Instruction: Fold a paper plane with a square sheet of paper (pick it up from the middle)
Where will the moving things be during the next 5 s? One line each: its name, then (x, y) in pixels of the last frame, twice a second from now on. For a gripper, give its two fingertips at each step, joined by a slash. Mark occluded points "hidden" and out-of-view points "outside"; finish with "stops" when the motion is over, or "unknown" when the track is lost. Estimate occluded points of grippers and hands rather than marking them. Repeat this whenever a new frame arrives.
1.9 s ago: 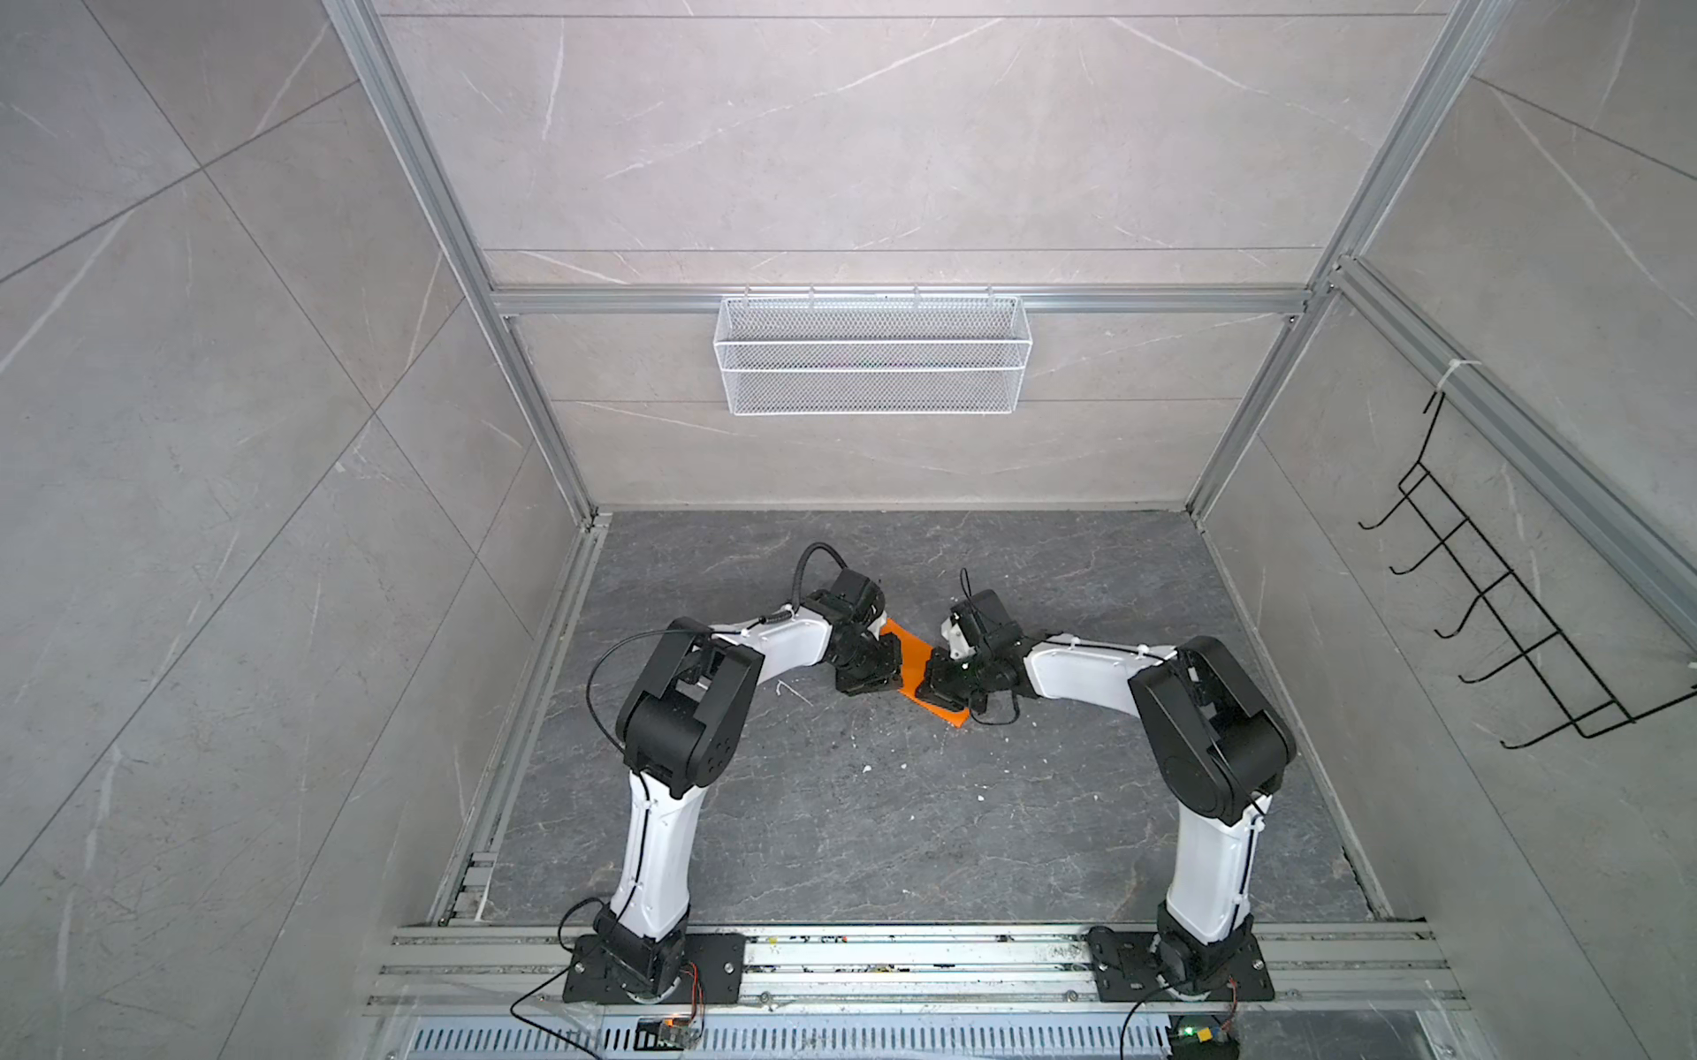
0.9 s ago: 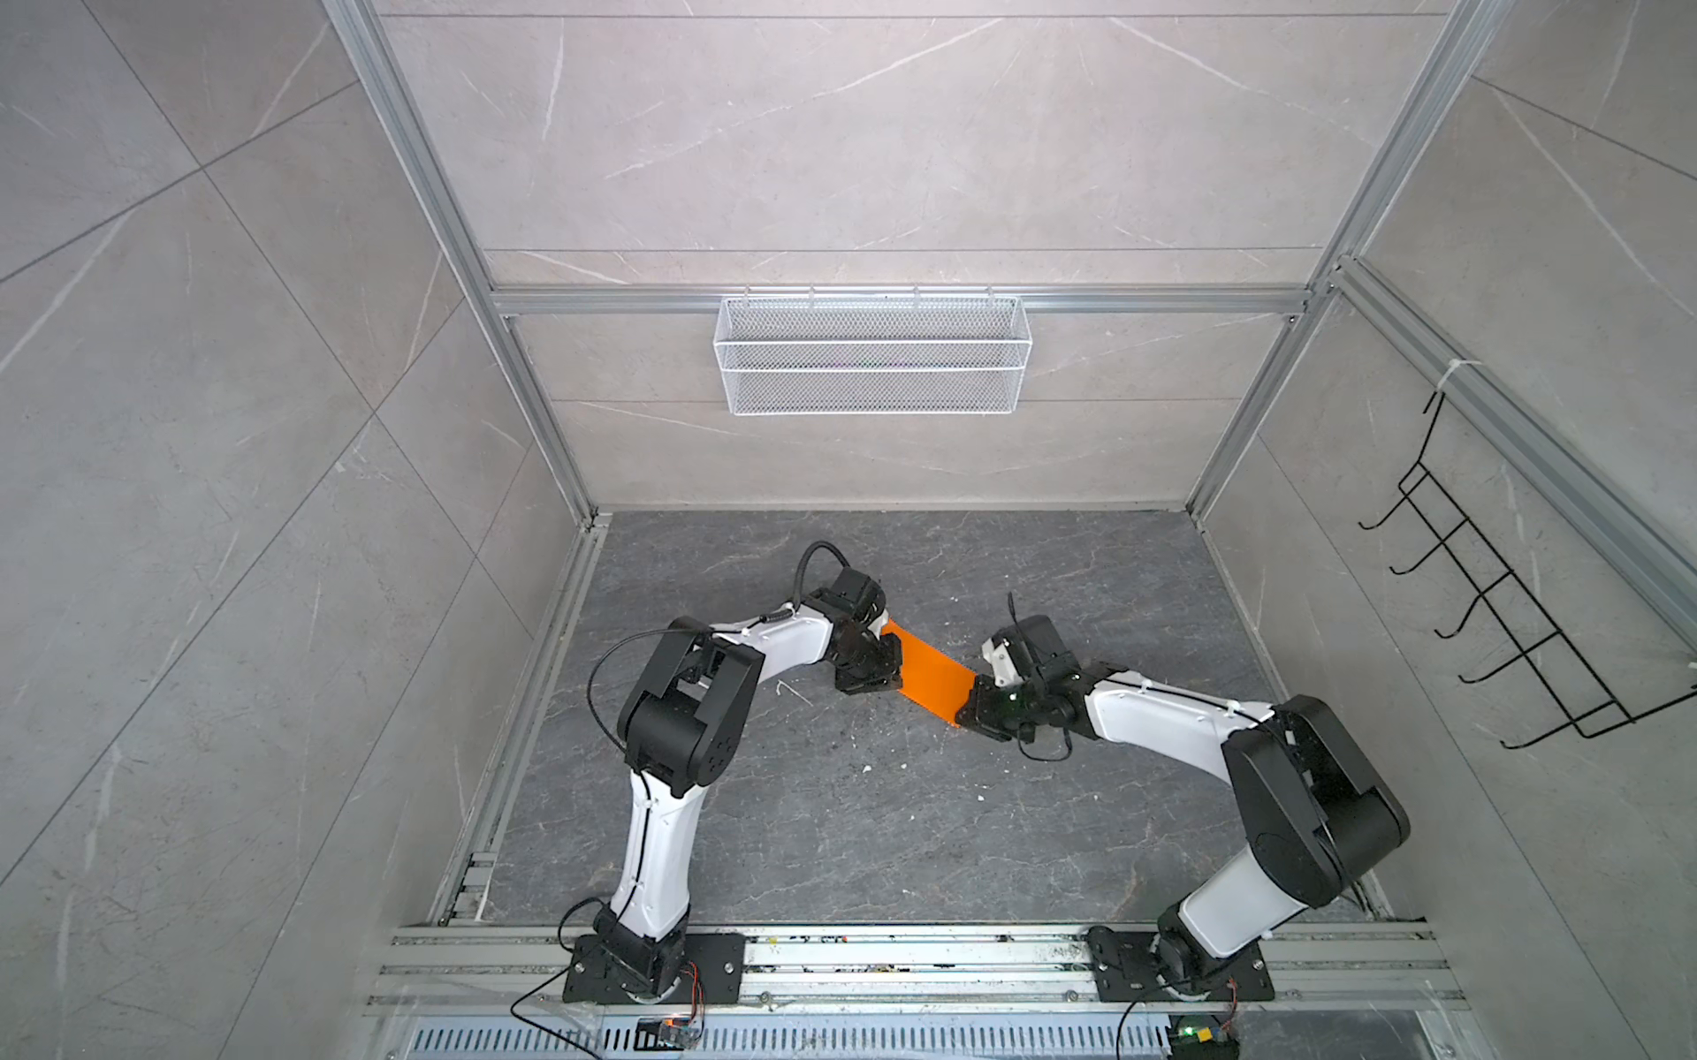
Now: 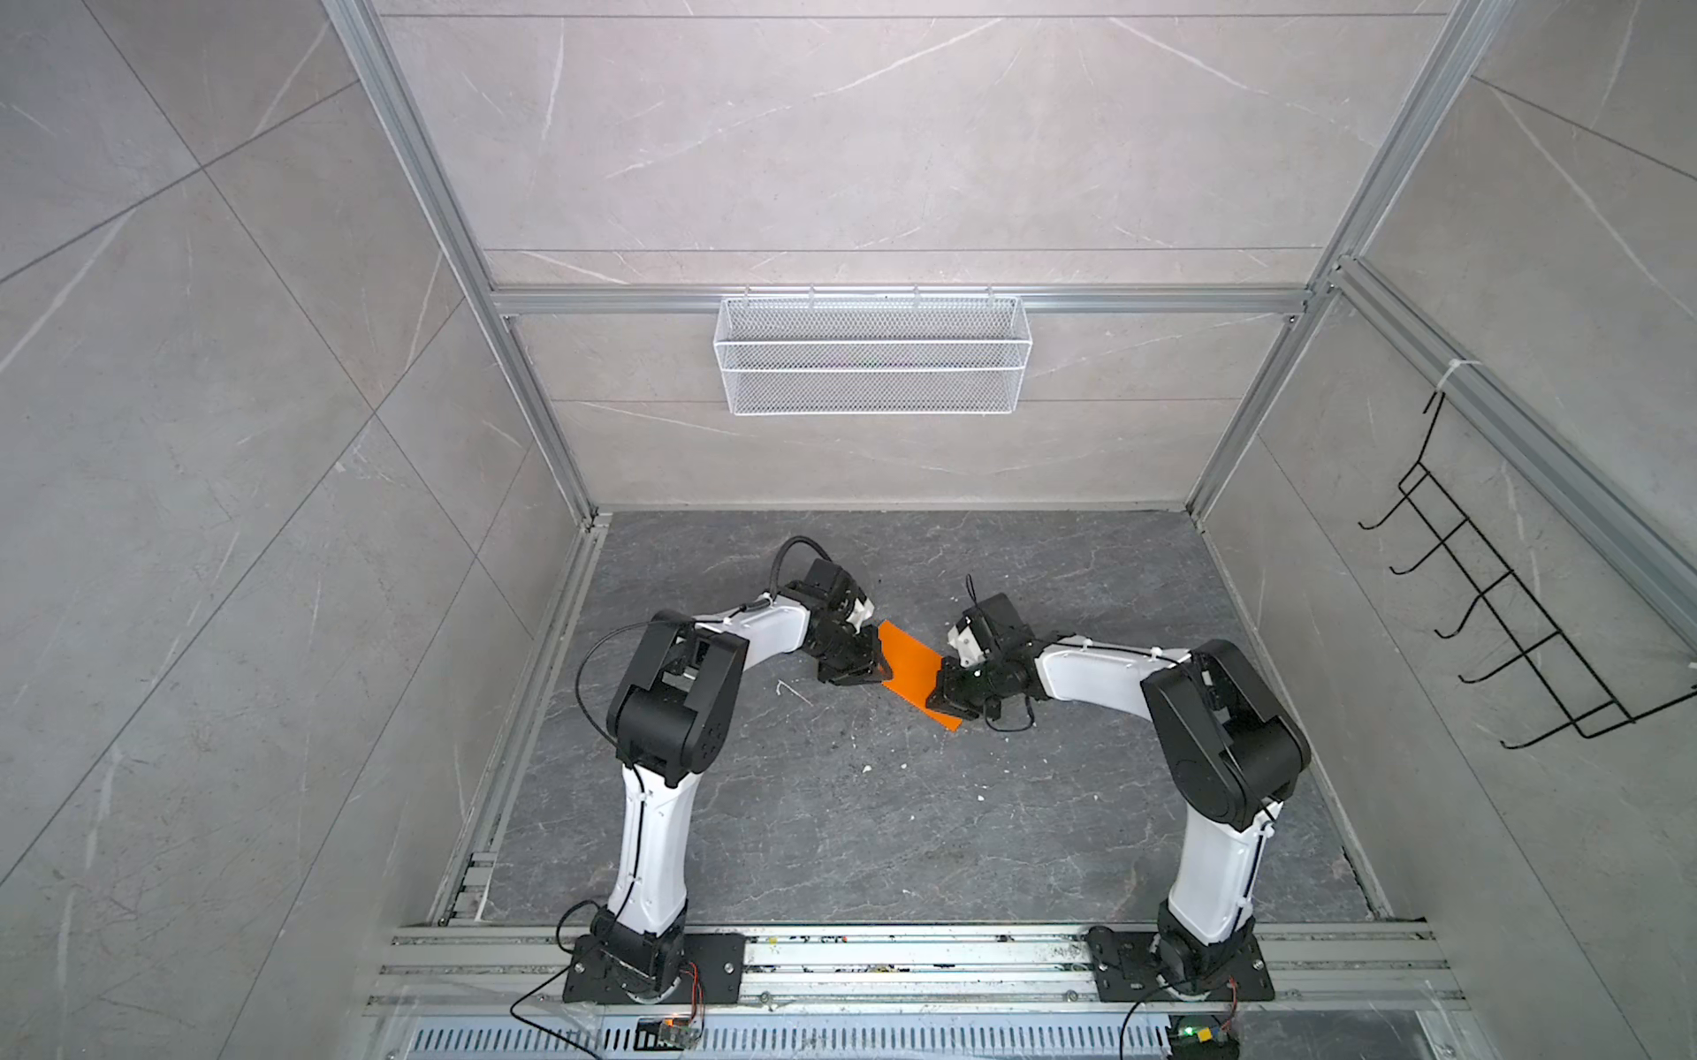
orange paper sheet: (917, 676) (917, 676) (919, 676) (922, 676) (912, 679) (889, 685) (872, 689) (877, 692) (888, 700) stops
left gripper: (891, 676)/(891, 670) (856, 655)/(856, 649) (861, 660)/(852, 645) (865, 665)/(848, 641) (869, 668)/(848, 639) (874, 670)/(853, 640) (878, 675)/(857, 646) (885, 693)/(864, 661) (899, 697)/(875, 669) (883, 678)/(867, 655) (883, 678)/(872, 664)
right gripper: (925, 705)/(928, 700) (925, 705)/(928, 700) (938, 690)/(940, 681) (951, 676)/(951, 662) (948, 676)/(950, 660) (929, 693)/(934, 677) (913, 706)/(921, 690) (909, 714)/(921, 696) (915, 727)/(929, 705) (914, 730)/(924, 714) (908, 741)/(911, 729)

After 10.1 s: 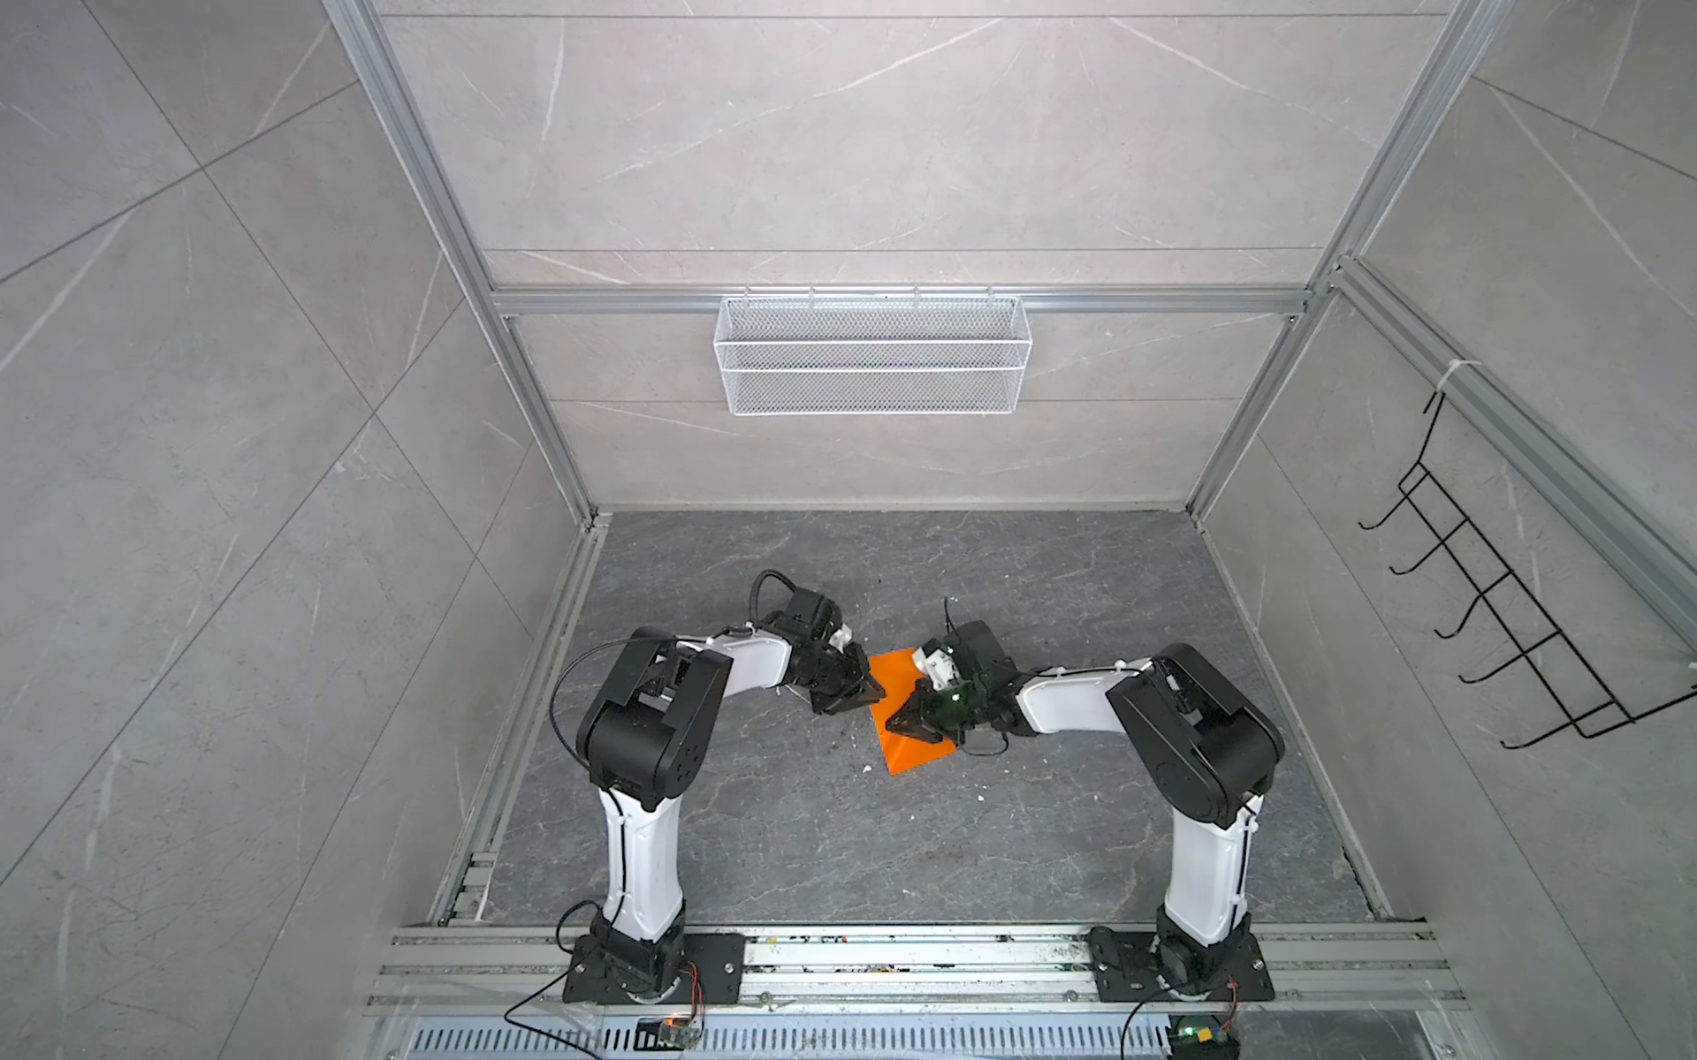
right gripper: (886, 726)/(888, 721) (886, 726)/(888, 721) (878, 723)/(883, 710) (881, 726)/(883, 719) (883, 727)/(886, 722) (886, 731)/(889, 725) (888, 736)/(891, 730) (886, 758)/(888, 753) (886, 766)/(888, 761) (888, 768)/(891, 763) (889, 740)/(891, 734)

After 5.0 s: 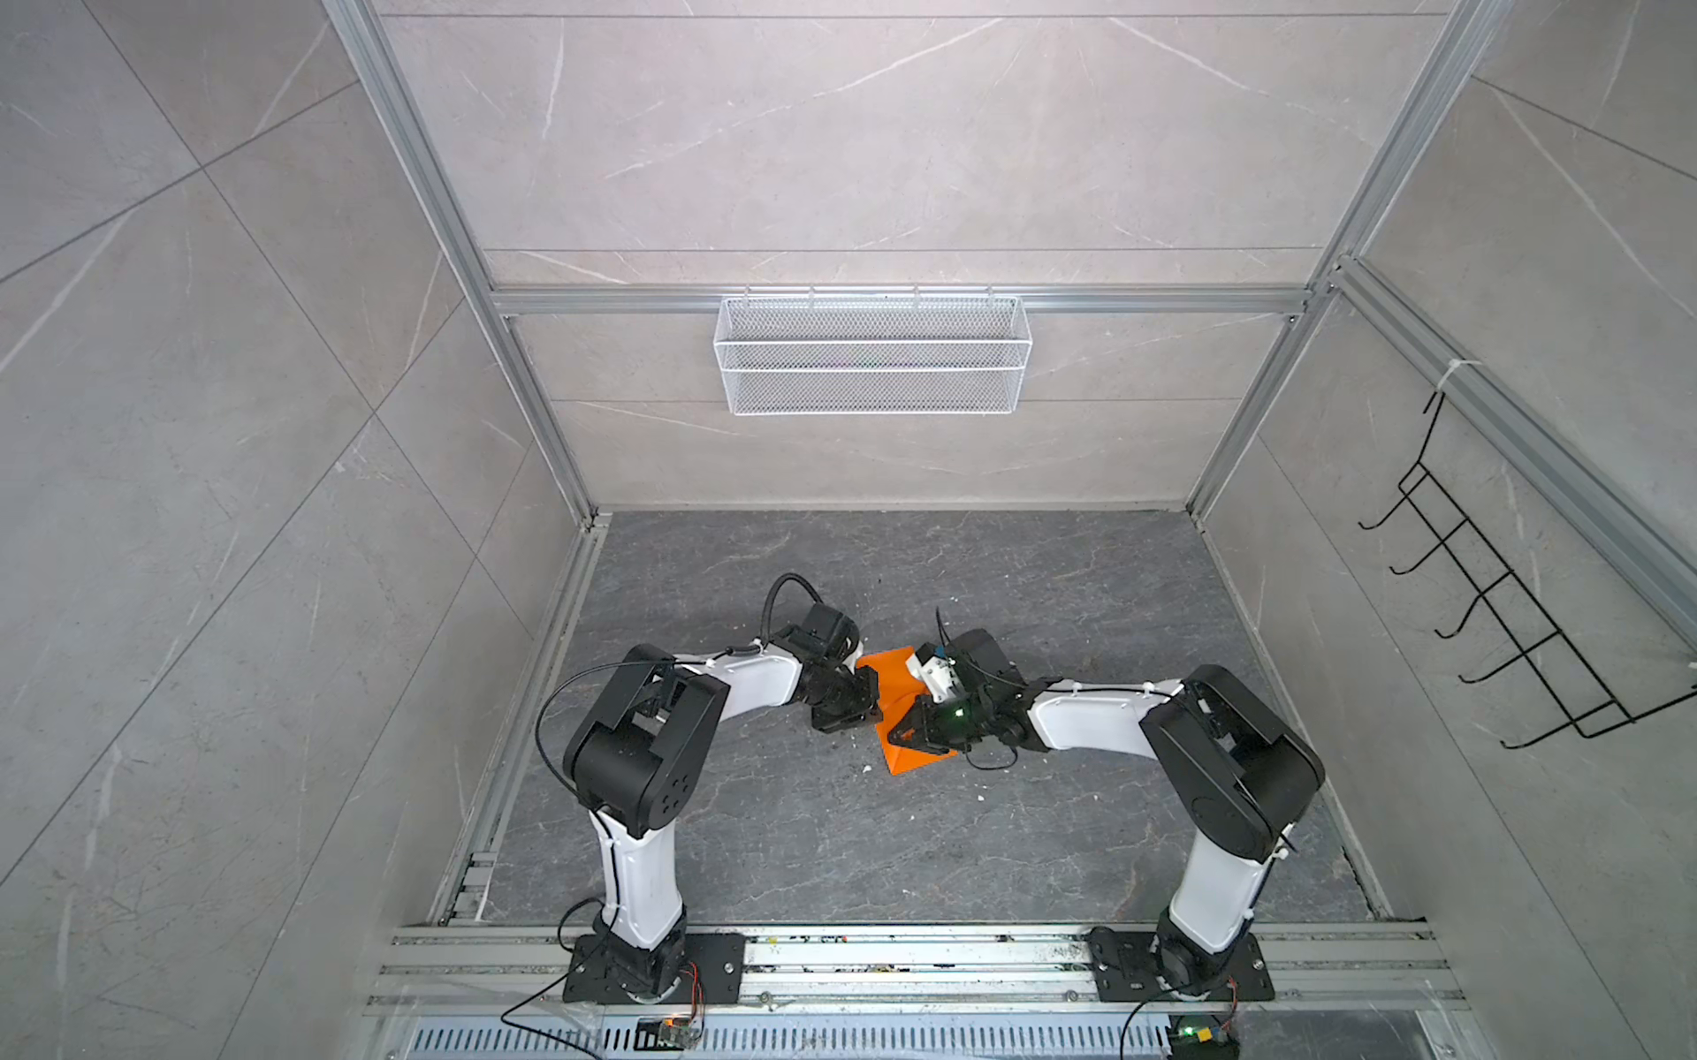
left gripper: (880, 718)/(880, 713) (880, 718)/(880, 713) (880, 718)/(880, 713) (880, 718)/(880, 713) (880, 718)/(880, 713) (880, 718)/(880, 713) (880, 718)/(880, 713) (880, 718)/(880, 713) (878, 713)/(878, 708) (900, 735)/(900, 730) (911, 739)/(911, 734)
right gripper: (888, 739)/(891, 734) (896, 742)/(899, 737) (899, 736)/(901, 731) (903, 726)/(906, 721) (908, 715)/(911, 710) (919, 704)/(922, 698) (940, 692)/(943, 685) (909, 711)/(912, 706) stops

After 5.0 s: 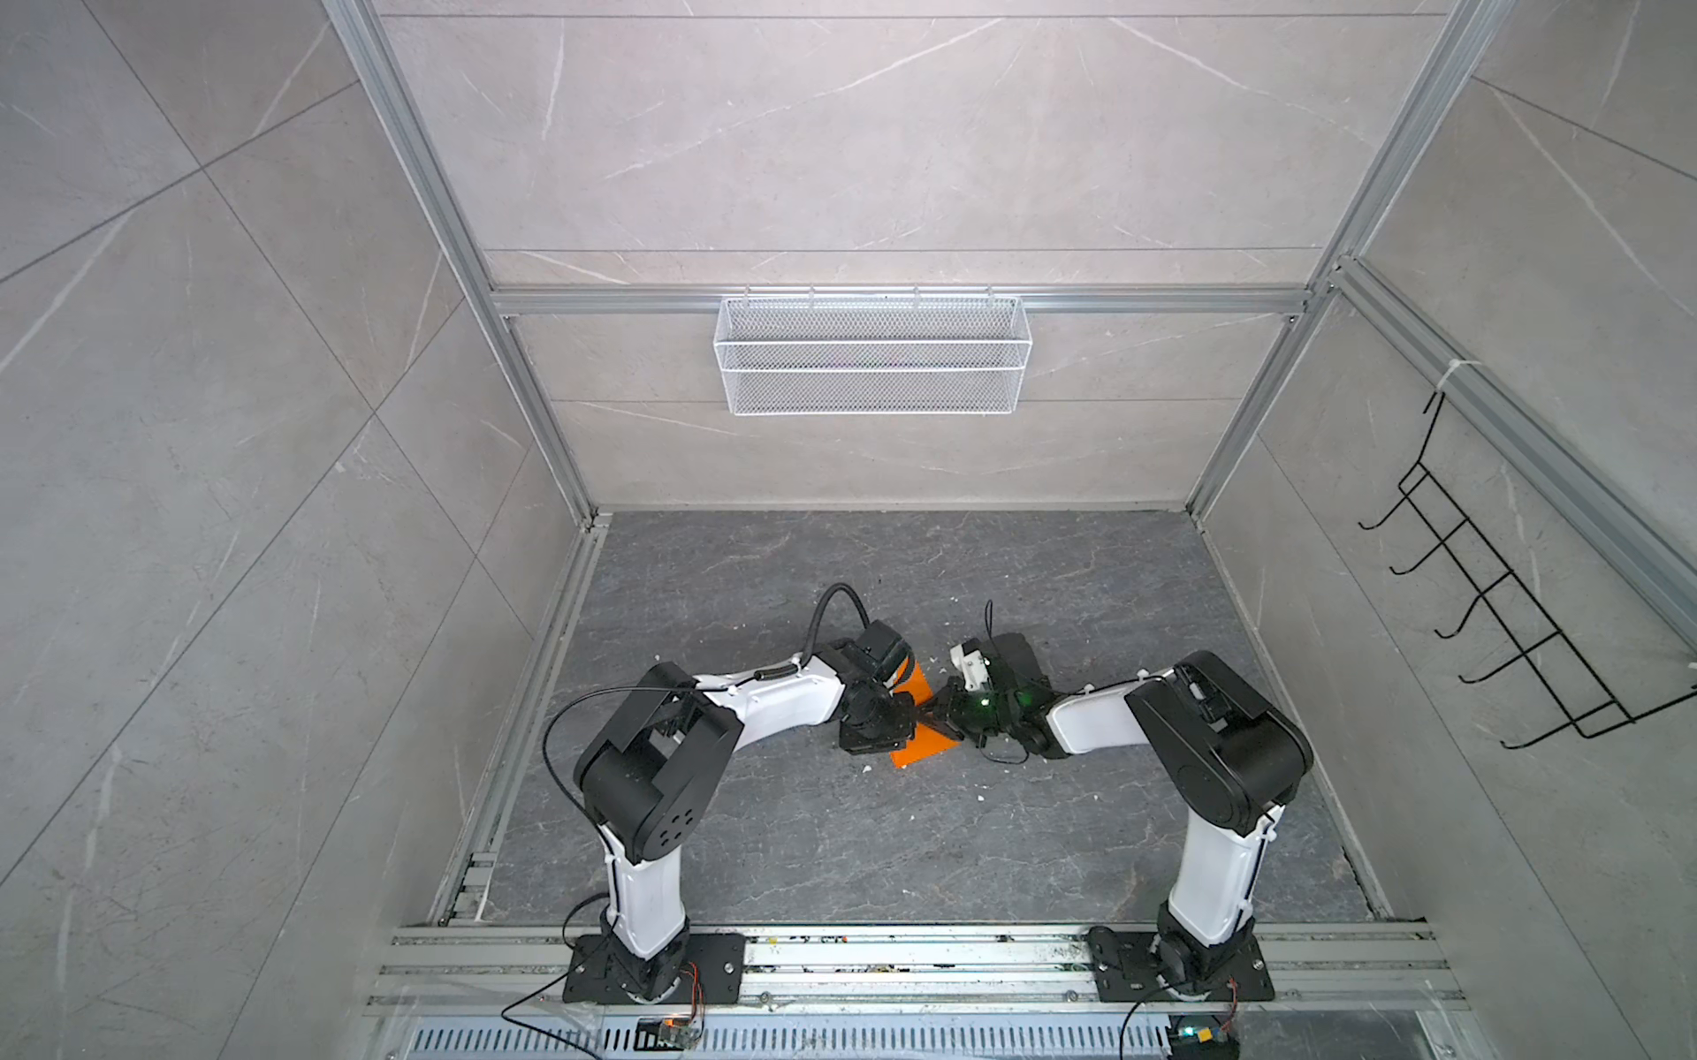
left gripper: (912, 739)/(912, 734) (917, 747)/(917, 742) (923, 766)/(925, 761) (925, 771)/(928, 766) (917, 768)/(920, 763) (923, 749)/(925, 744) stops

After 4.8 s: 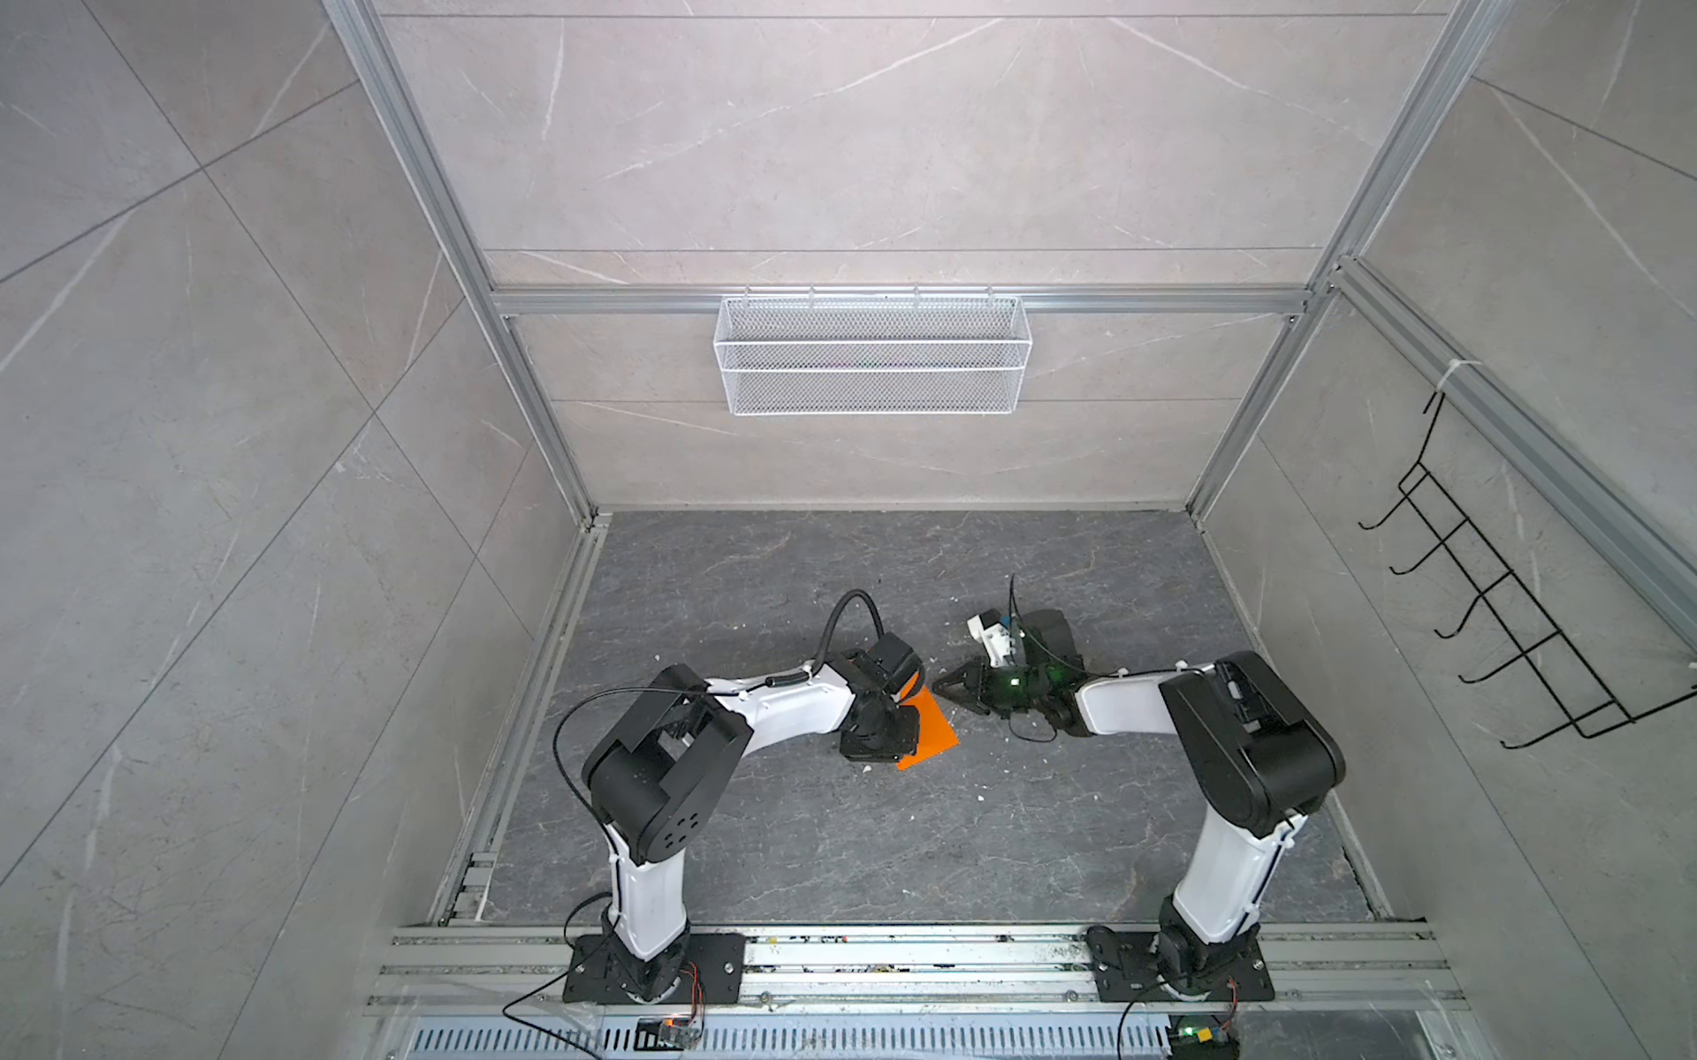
left gripper: (912, 753)/(915, 747) (912, 753)/(915, 747) (912, 753)/(915, 747) (912, 753)/(915, 747) (912, 753)/(915, 747) (912, 753)/(915, 747) (907, 734)/(909, 729) (897, 706)/(900, 701) (889, 713)/(890, 708) stops
right gripper: (933, 689)/(936, 681) (922, 723)/(925, 715) (916, 719)/(918, 711) (920, 696)/(922, 688) (918, 695)/(922, 686) (915, 694)/(920, 684) (936, 665)/(939, 657) (930, 691)/(938, 678) (916, 703)/(922, 690) (903, 710)/(908, 698) (897, 703)/(902, 693)

